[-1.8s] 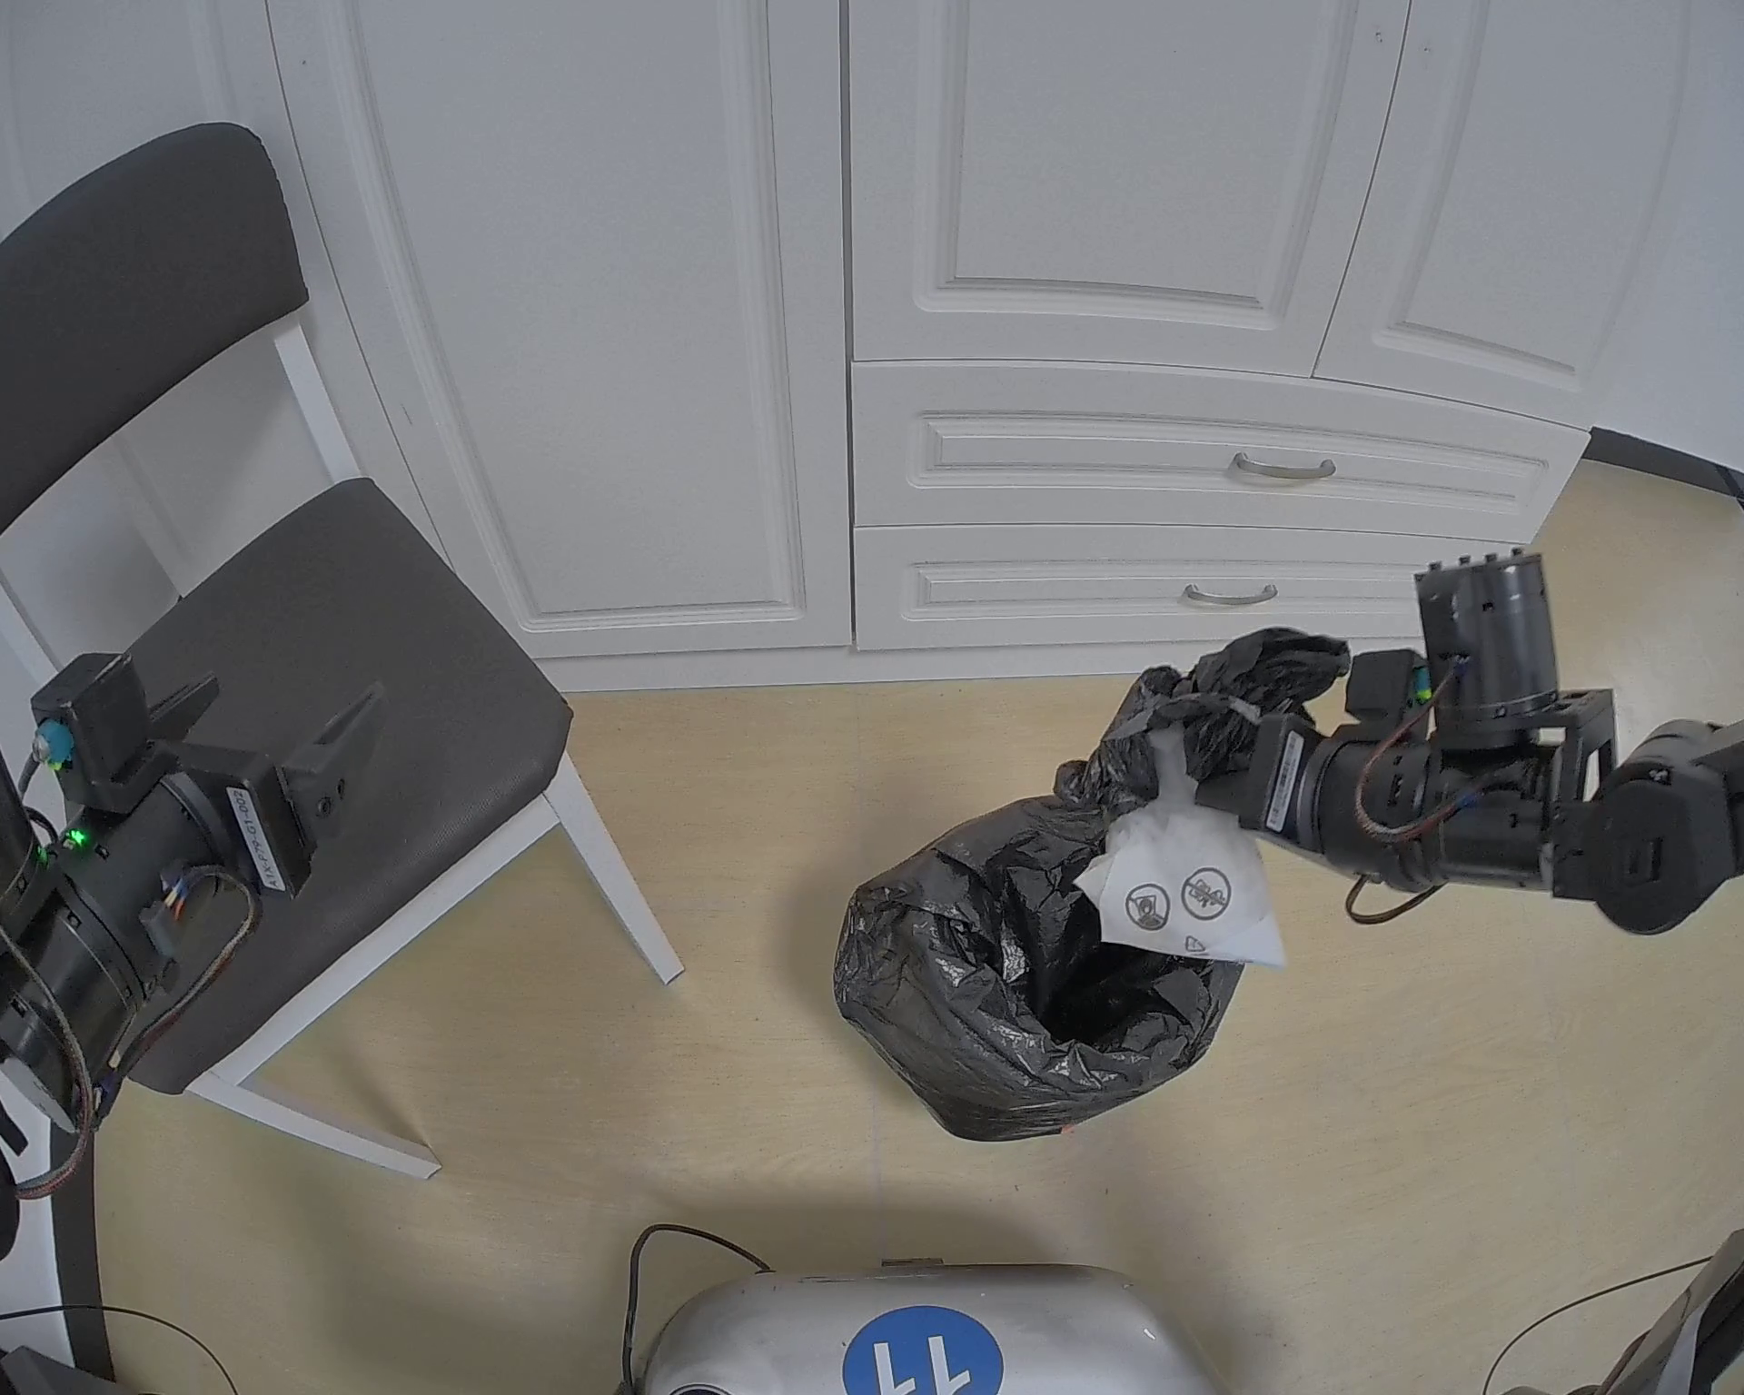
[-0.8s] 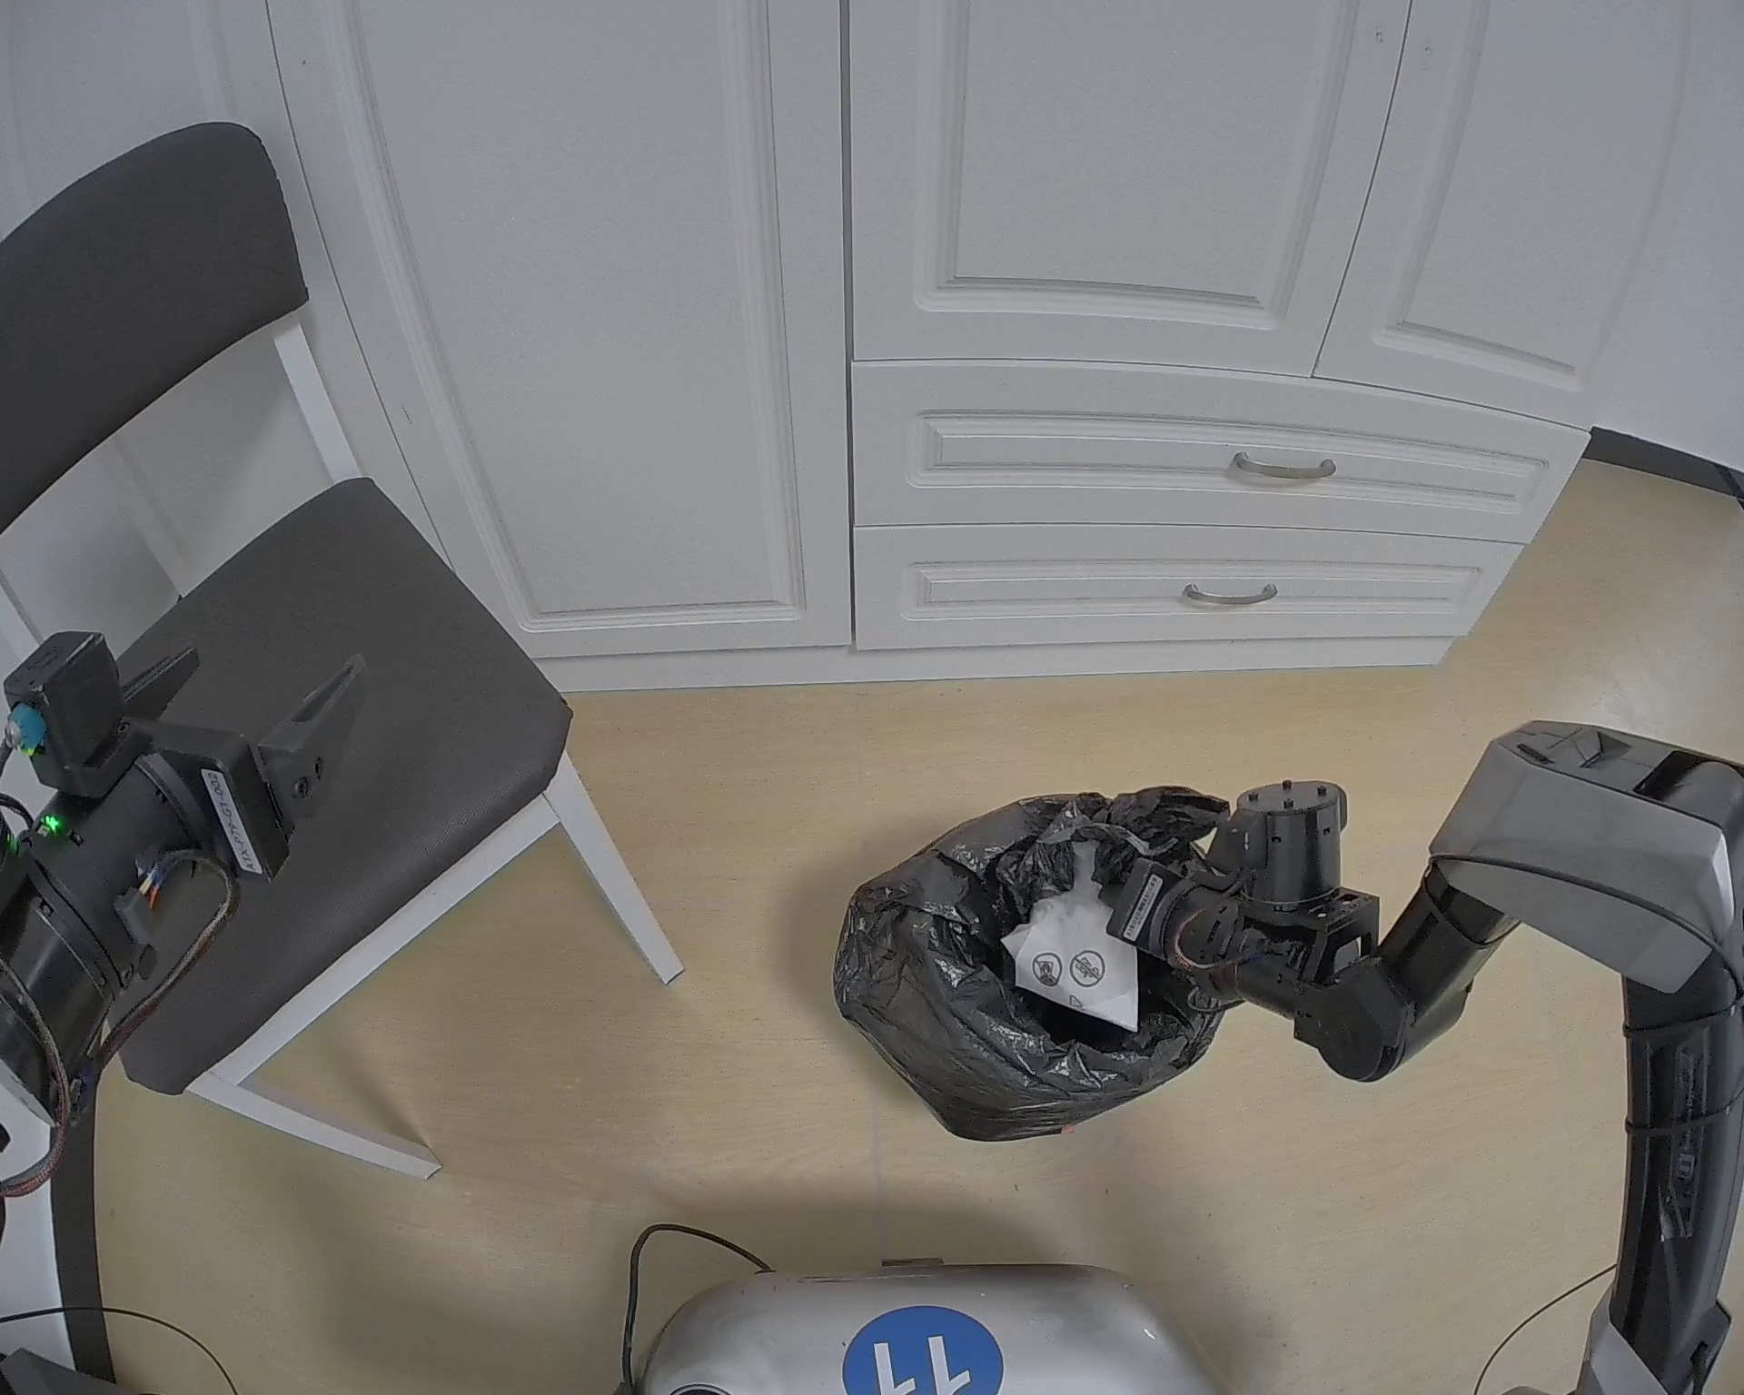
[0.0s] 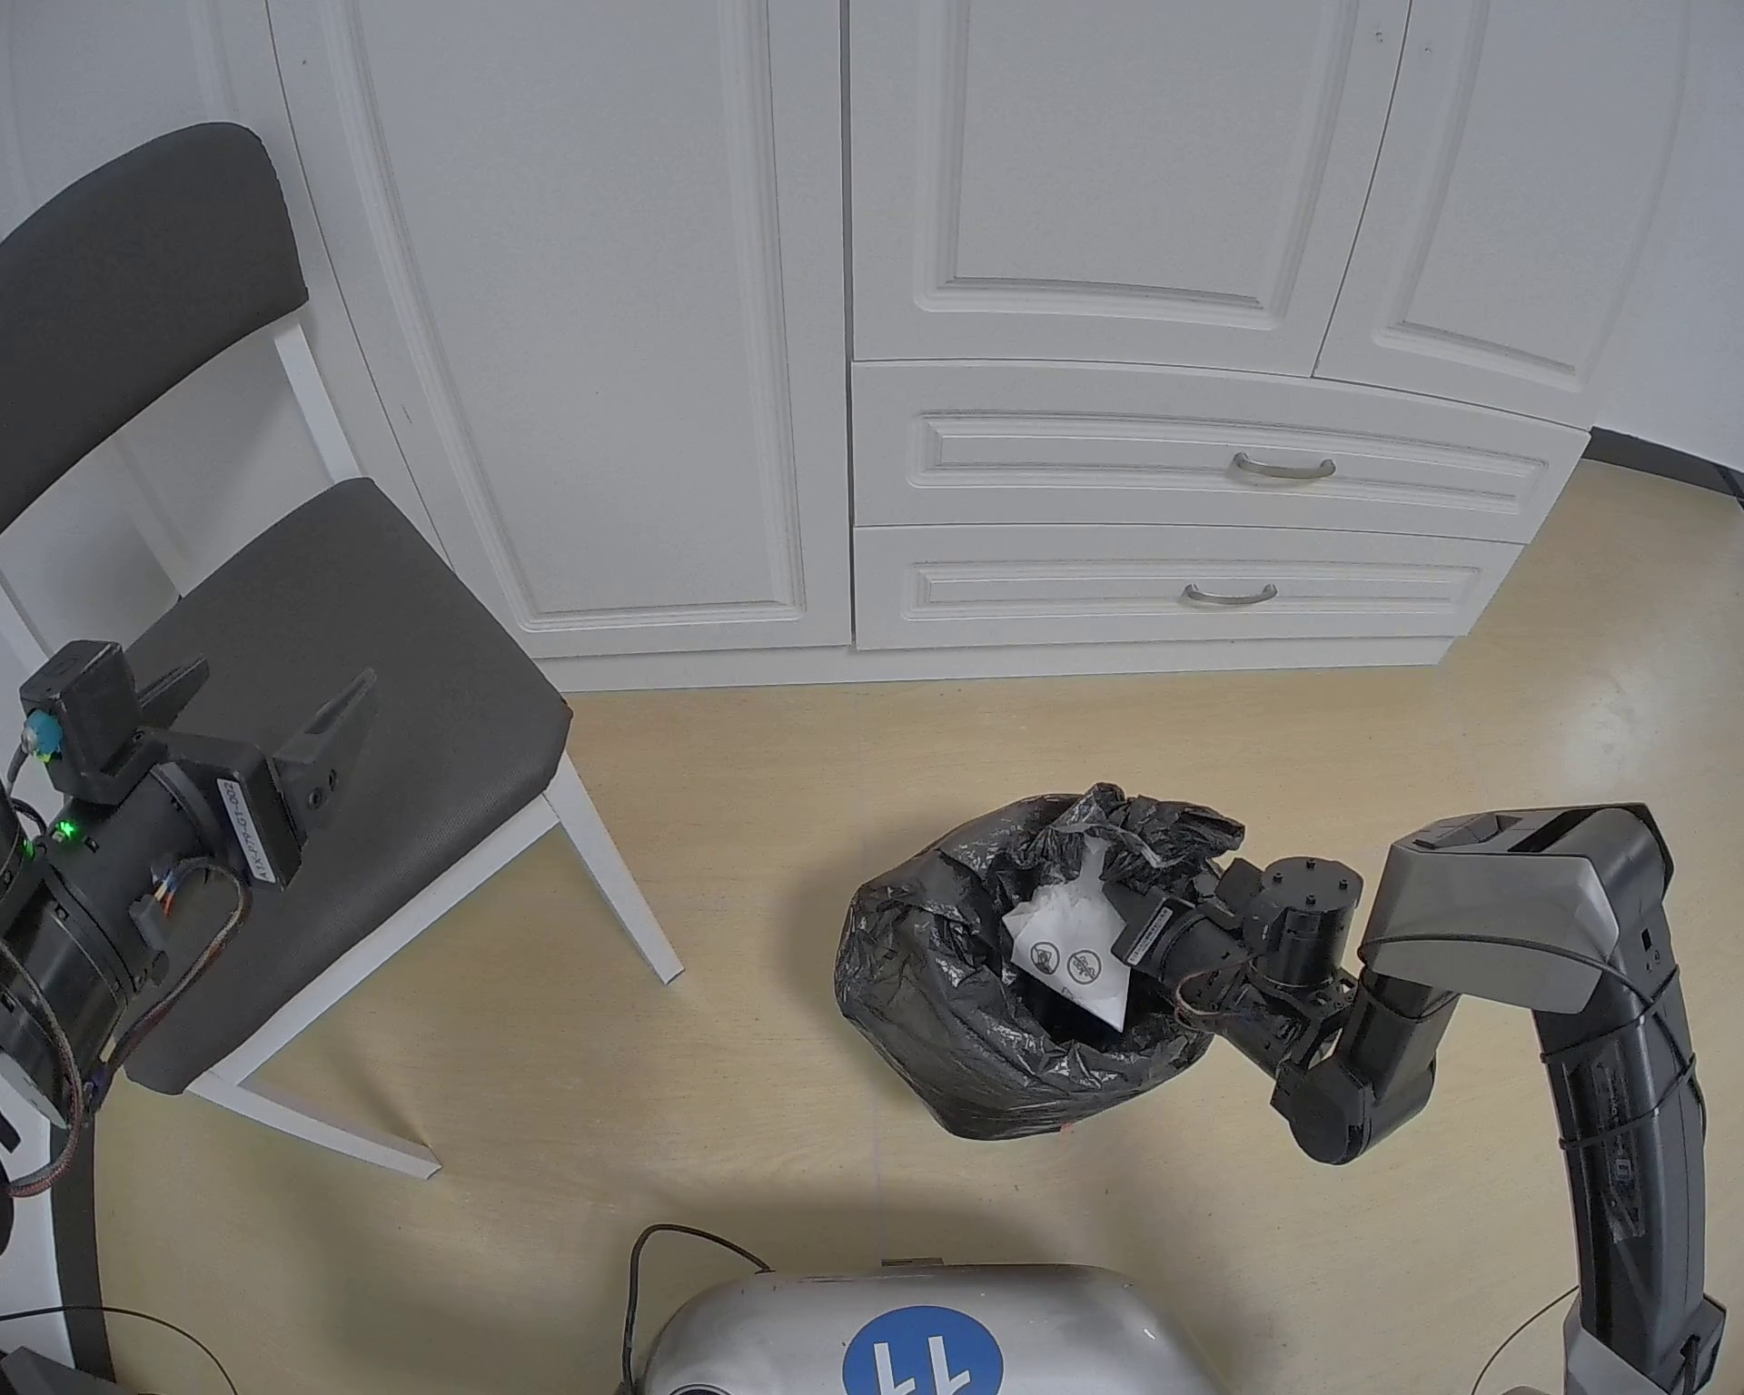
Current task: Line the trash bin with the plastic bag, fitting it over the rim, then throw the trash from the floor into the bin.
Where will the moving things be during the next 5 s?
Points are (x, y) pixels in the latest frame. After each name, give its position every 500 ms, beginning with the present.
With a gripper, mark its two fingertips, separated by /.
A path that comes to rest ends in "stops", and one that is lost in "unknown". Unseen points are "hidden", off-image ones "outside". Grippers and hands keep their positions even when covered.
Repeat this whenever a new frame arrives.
trash bin with black liner: (1036, 967) (1042, 976) (1049, 985) (1053, 994) (1028, 991) (1013, 980) (989, 973) (997, 984) (1022, 986) (1006, 975) (1006, 975)
crumpled black plastic bag: (1115, 869) (1111, 899) (1107, 929) (1109, 950) (1093, 911) (1052, 863) (1030, 836) (1063, 883) (1095, 905) (1076, 899) (1068, 845)
white printed wrapper: (1071, 943) (1078, 973) (1085, 1003) (1097, 1027) (1071, 992) (1015, 929) (1000, 902) (1027, 956) (1074, 984) (1049, 978) (1041, 924)
robot's right gripper: (1108, 887)/(1114, 889) (1111, 904)/(1116, 905) (1082, 936)/(1088, 934) (1104, 985)/(1109, 982) (1091, 943)/(1097, 941) (1028, 884)/(1034, 883) (1029, 849)/(1035, 848) (1047, 900)/(1054, 899) (1089, 926)/(1095, 925) (1066, 922)/(1072, 921) (1061, 866)/(1068, 865)

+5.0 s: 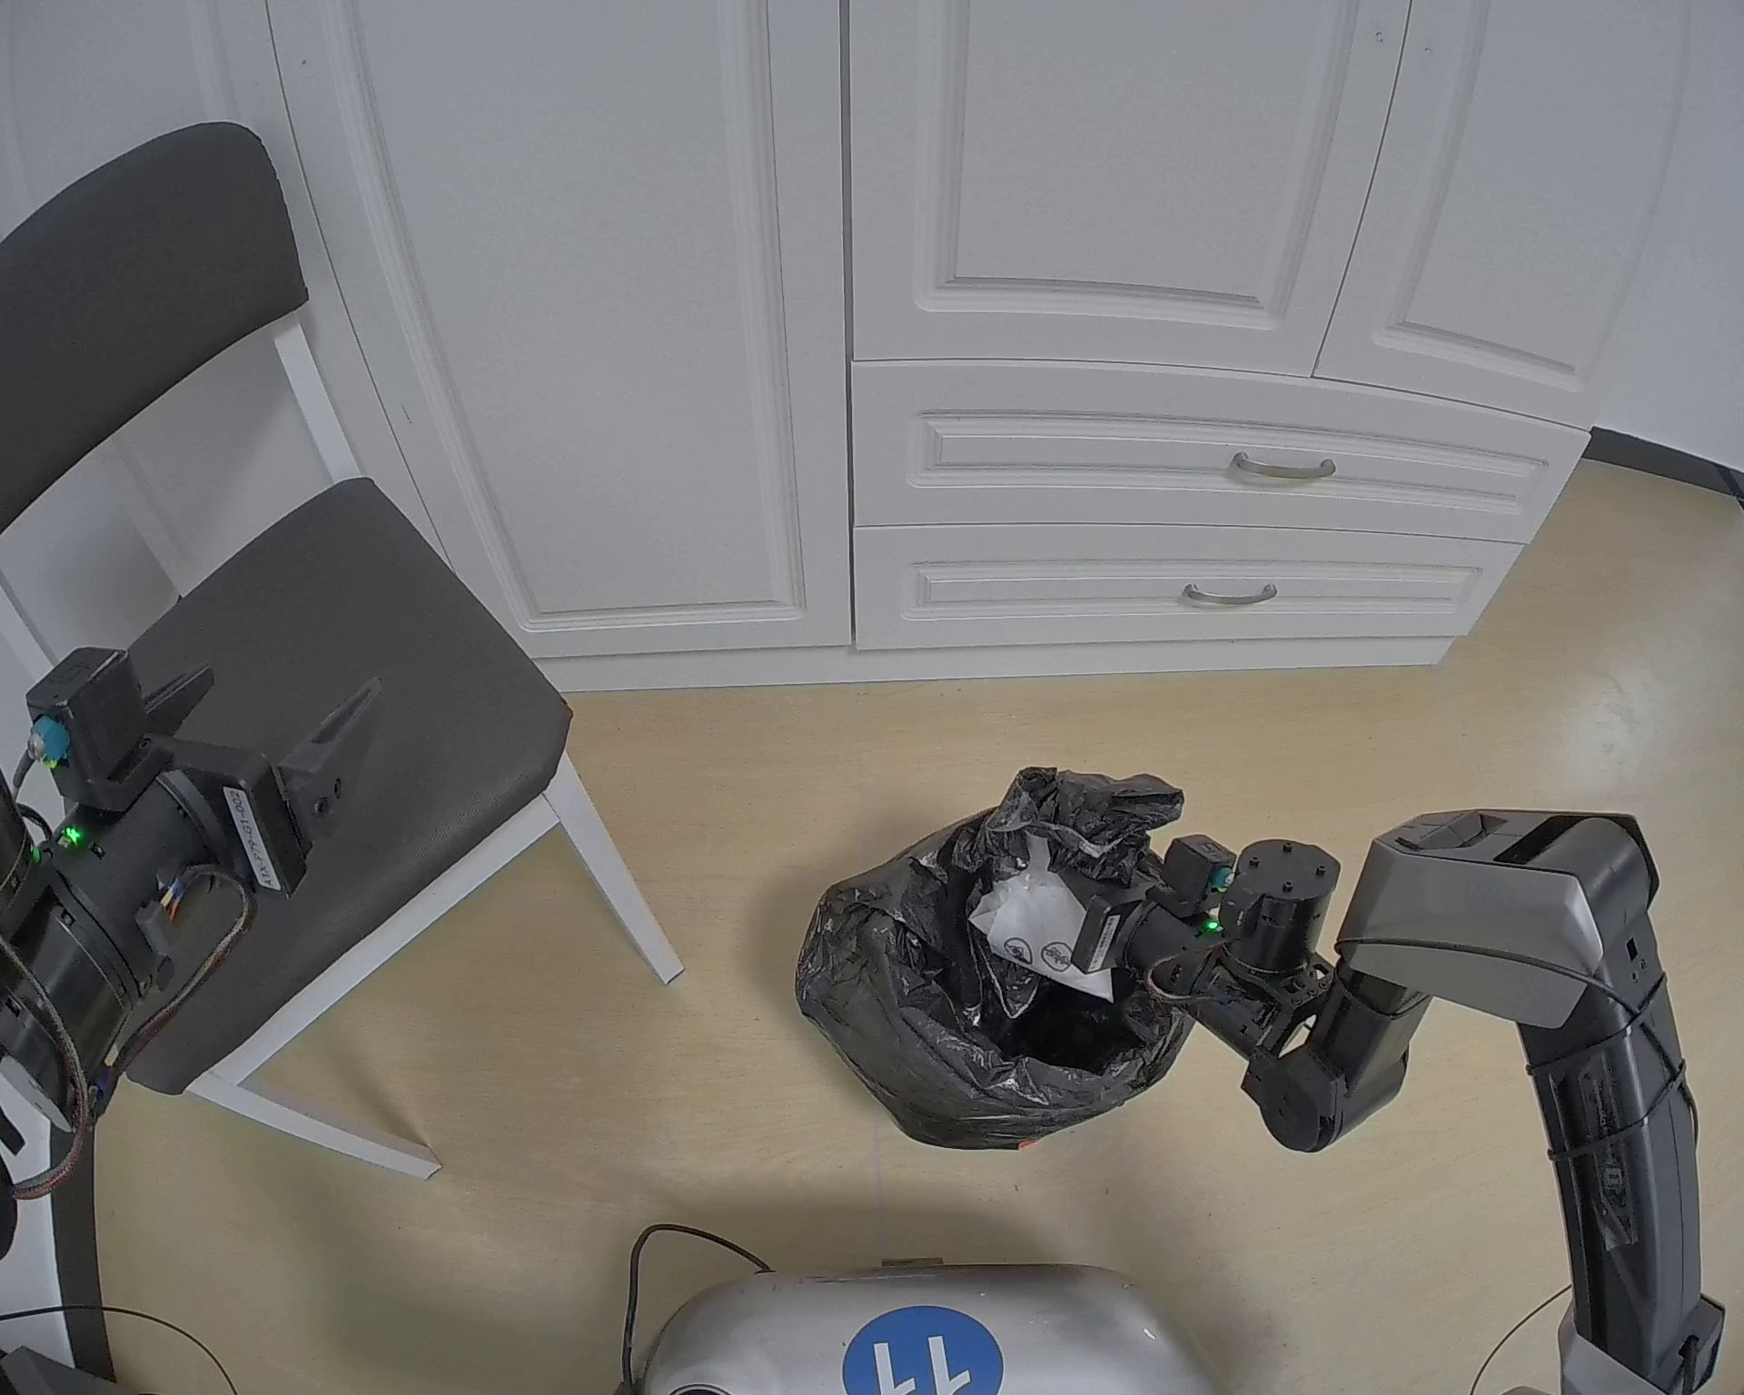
crumpled black plastic bag: (1068, 845) (1060, 853) (1060, 875) (1063, 879) (1065, 883) (1049, 924) (1047, 946) (1046, 956) (1039, 964) (1032, 971) (1027, 974)
white printed wrapper: (1041, 924) (1033, 924) (1030, 943) (1038, 951) (1046, 959) (1036, 975) hidden hidden hidden hidden hidden
robot's right gripper: (1061, 866)/(1068, 865) (1054, 869)/(1060, 868) (1052, 887)/(1058, 886) (1011, 880)/(1105, 867) (1021, 878)/(1117, 862) (1054, 868)/(1153, 841) (1083, 867)/(1185, 821) (1117, 912)/(1122, 910) (1076, 916)/(1082, 914) (1072, 895)/(1078, 893) (1032, 890)/(1038, 889)

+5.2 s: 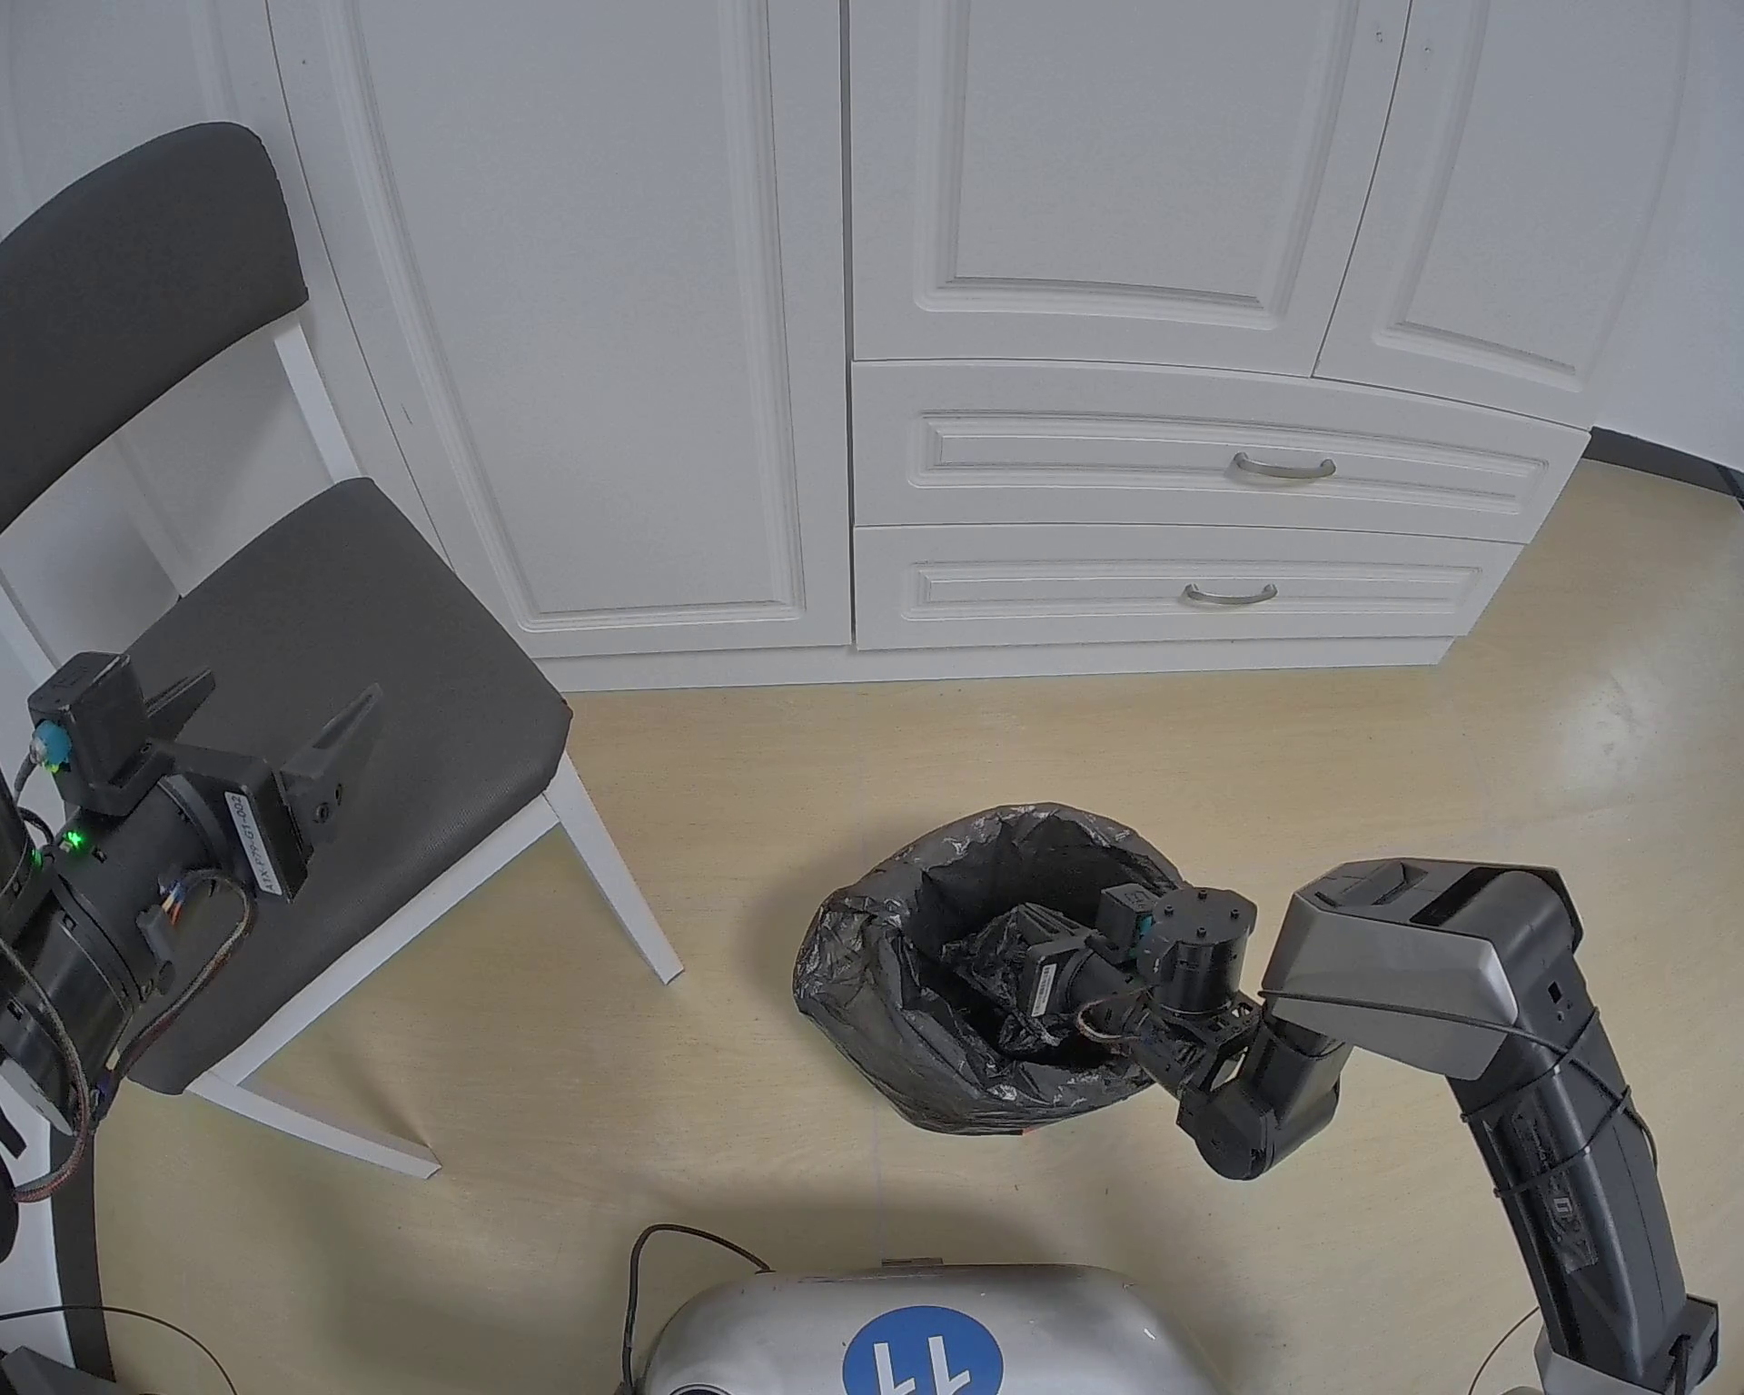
robot's left gripper: (211, 684)/(373, 702) (211, 683)/(373, 702) (194, 668)/(354, 682) (184, 665)/(344, 680) (188, 675)/(349, 693) (222, 734)/(384, 766) (169, 677)/(323, 683) (57, 471)/(190, 441) outside outside outside
robot's right gripper: (1021, 913)/(1027, 911) (1013, 908)/(1018, 908) (1075, 838)/(1080, 837) (1271, 705)/(1276, 704) (1421, 722)/(1426, 721) (1524, 771)/(1561, 752) (1528, 760)/(1621, 724) (1589, 369)/(1672, 401) outside outside outside

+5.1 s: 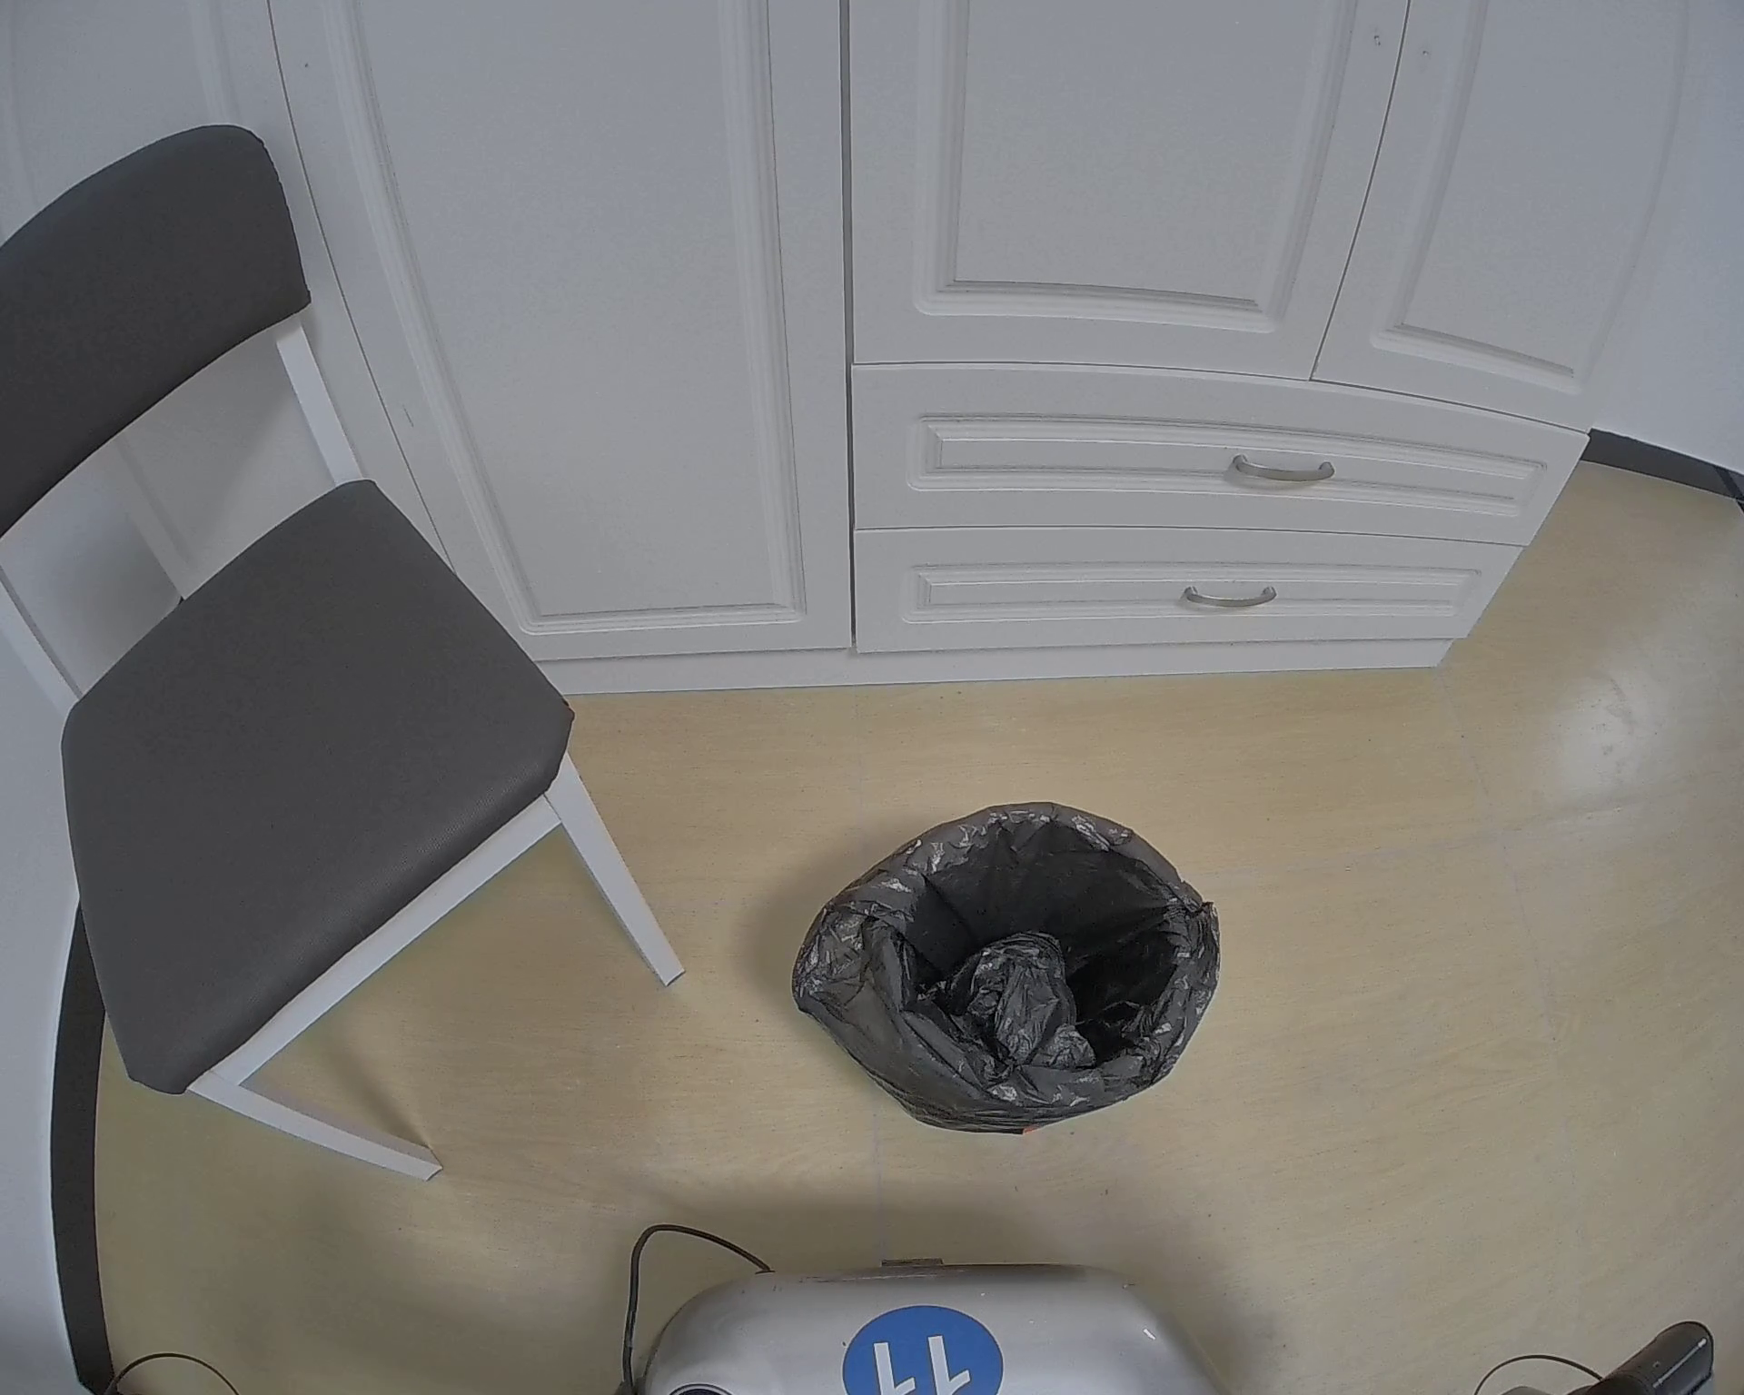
robot's left gripper: outside outside outside outside outside outside/(6, 1088) outside/(105, 1157) (22, 1149)/(138, 1185) (33, 1151)/(148, 1191) (84, 1176)/(215, 1247) (83, 1174)/(215, 1248)
robot's right gripper: outside outside outside outside outside (1729, 1105)/outside (1626, 1185)/(1732, 1099) (1633, 1176)/(1736, 1100) (1610, 1201)/(1710, 1128) stops

